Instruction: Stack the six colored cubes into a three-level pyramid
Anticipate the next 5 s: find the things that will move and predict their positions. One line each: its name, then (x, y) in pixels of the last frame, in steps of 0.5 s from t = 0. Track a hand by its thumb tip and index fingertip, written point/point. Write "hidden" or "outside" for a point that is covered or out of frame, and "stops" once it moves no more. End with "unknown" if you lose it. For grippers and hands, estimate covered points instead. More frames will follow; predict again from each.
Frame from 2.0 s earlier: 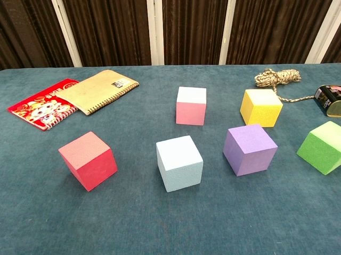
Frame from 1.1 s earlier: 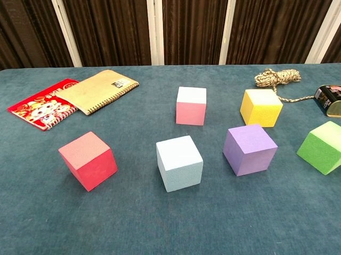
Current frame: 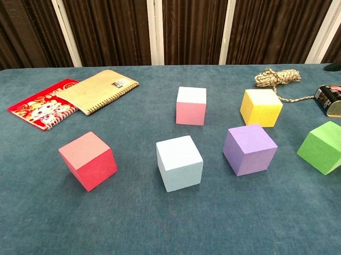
yellow cube: (261, 108) (261, 108) (261, 108) (261, 108) (261, 108) (261, 108) (259, 106) (250, 100) (238, 98) (232, 98) (229, 104)
right robot hand: (340, 117)/(324, 69) (288, 113)/(272, 58) (247, 104)/(236, 57) (253, 109)/(243, 78) (260, 109)/(251, 83) (263, 112)/(254, 89) (260, 111)/(254, 87) (250, 105)/(246, 81) (238, 103)/(234, 78) (230, 103)/(227, 79) (226, 108)/(225, 85)

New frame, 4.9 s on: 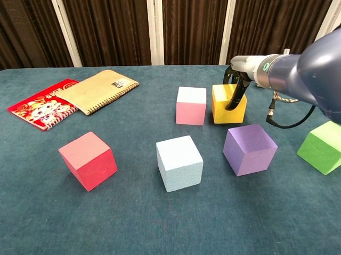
yellow cube: (229, 104) (229, 104) (222, 105) (219, 104) (219, 105) stops
right robot hand: (226, 108)/(225, 84) (226, 108)/(225, 85) (220, 110)/(219, 86) (216, 109)/(216, 85) (216, 110)/(215, 86) (215, 111)/(215, 88) (215, 112)/(214, 88) (214, 113)/(213, 88) (215, 112)/(211, 81) (216, 117)/(209, 83) (224, 93)/(219, 51)

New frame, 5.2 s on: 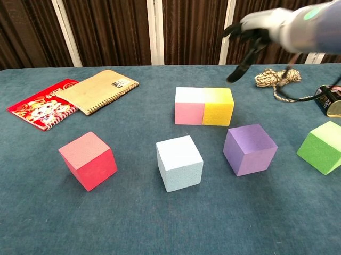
red cube: (89, 161) (89, 161) (89, 161) (89, 161) (89, 161) (89, 161) (89, 161) (89, 161) (91, 160) (86, 160) (77, 158)
left robot hand: outside outside outside outside (21, 123)/(64, 75) (47, 139)/(94, 97) (66, 154)/(116, 109) (68, 167)/(120, 124) (75, 168)/(118, 135) (69, 168)/(108, 140) (61, 166)/(98, 140)
right robot hand: (228, 81)/(224, 36) (320, 81)/(312, 8) outside outside outside outside outside outside outside outside outside

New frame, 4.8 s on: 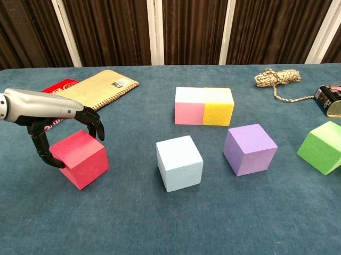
red cube: (80, 159) (72, 157) (78, 133) (87, 123) (93, 122) (95, 125) stops
left robot hand: (64, 166)/(102, 140) (57, 165)/(91, 139) (69, 141)/(90, 113) (83, 129)/(94, 101) (89, 127)/(98, 99) (82, 131)/(99, 94) (74, 127)/(96, 96) (78, 129)/(101, 101) (77, 130)/(100, 101) (84, 129)/(103, 103) (89, 127)/(106, 104)

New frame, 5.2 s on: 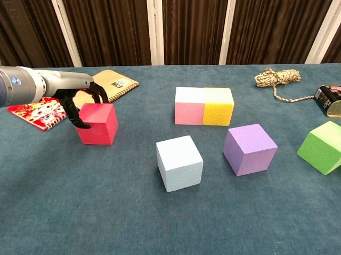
red cube: (96, 124) (96, 124) (97, 122) (106, 111) (121, 100) (137, 101) (153, 101) (155, 102) (156, 104) (159, 104) (160, 104)
left robot hand: (90, 126)/(107, 104) (88, 128)/(106, 104) (90, 125)/(106, 102) (100, 114)/(114, 92) (115, 101)/(128, 81) (132, 102)/(145, 82) (148, 102)/(160, 83) (151, 103)/(161, 84) (153, 105)/(163, 86) (156, 106)/(166, 86) (158, 106)/(167, 86)

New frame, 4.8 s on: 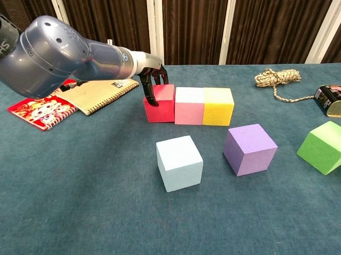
left robot hand: (158, 105)/(166, 85) (159, 107)/(168, 87) (160, 109)/(169, 86) (158, 108)/(170, 76) (146, 94)/(163, 59) (106, 77)/(131, 34) (39, 66)/(68, 5) outside outside outside outside
right robot hand: outside outside outside outside outside outside outside outside (337, 134)/(313, 60) (291, 150)/(260, 79) (251, 152)/(222, 88)

